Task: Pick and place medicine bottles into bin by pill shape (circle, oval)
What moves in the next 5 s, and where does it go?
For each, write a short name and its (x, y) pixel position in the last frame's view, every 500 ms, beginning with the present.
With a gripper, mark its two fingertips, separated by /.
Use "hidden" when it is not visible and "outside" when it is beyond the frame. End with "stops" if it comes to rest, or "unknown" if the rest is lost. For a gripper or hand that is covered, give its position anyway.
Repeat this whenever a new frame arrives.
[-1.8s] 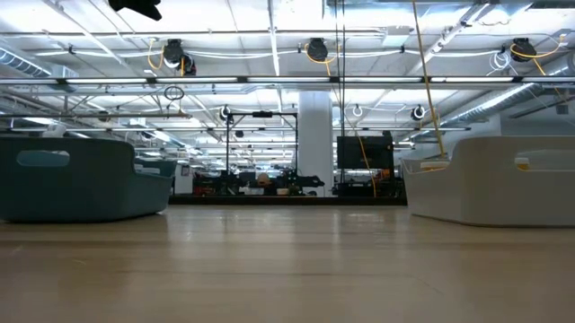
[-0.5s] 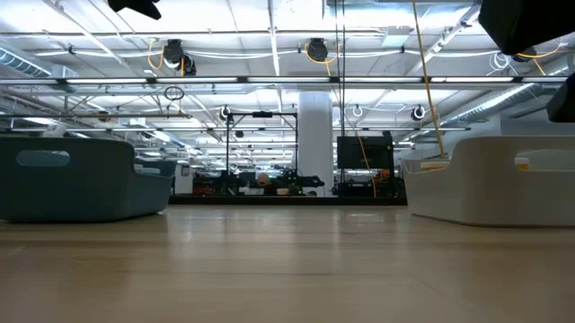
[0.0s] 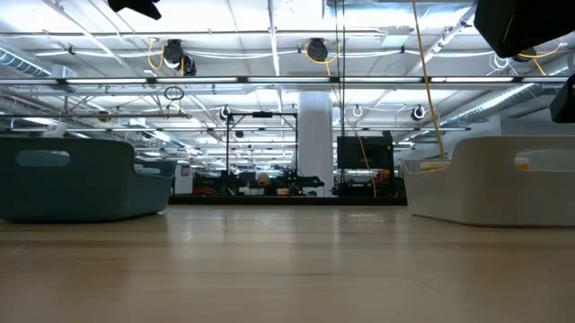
amber medicine bottle with white cap: hidden (552, 94) (479, 57) (504, 84) (529, 111) (540, 134) (541, 155) (542, 175) (544, 182) stops
robot's left gripper: (161, 20)/(159, 4) (161, 20)/(160, 4) (161, 20)/(160, 4) (161, 21)/(161, 5) (161, 21)/(161, 6) (161, 21)/(161, 6) (161, 22)/(162, 8) (162, 25)/(163, 12) (162, 29)/(164, 16) (161, 32)/(165, 23) (160, 22)/(162, 16)
robot's right gripper: outside outside (476, 43)/(486, 75) (532, 52)/(541, 69) (539, 101)/(550, 115) (535, 136)/(547, 147) (531, 151)/(542, 161) (535, 158)/(546, 168) (543, 125)/(556, 147) (468, 68)/(474, 93) (381, 30)/(381, 30)

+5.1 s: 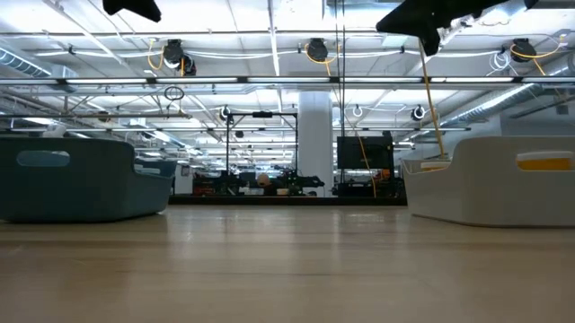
robot's left gripper: (161, 22)/(161, 18) (167, 45)/(167, 45) (168, 38)/(168, 37) (166, 48)/(165, 48) (169, 64)/(169, 64) (165, 77)/(165, 77) (158, 71)/(158, 71) (146, 69)/(146, 69) (144, 69)/(143, 69) (144, 81)/(143, 80) (146, 91)/(146, 90)
robot's right gripper: (377, 27)/(377, 28) (375, 29)/(375, 29) (388, 23)/(388, 23) (418, 32)/(418, 32) (427, 46)/(427, 46) (432, 62)/(432, 62) (438, 74)/(438, 74) (446, 64)/(446, 64) (447, 73)/(447, 73) (448, 83)/(448, 83) (448, 84)/(448, 84)

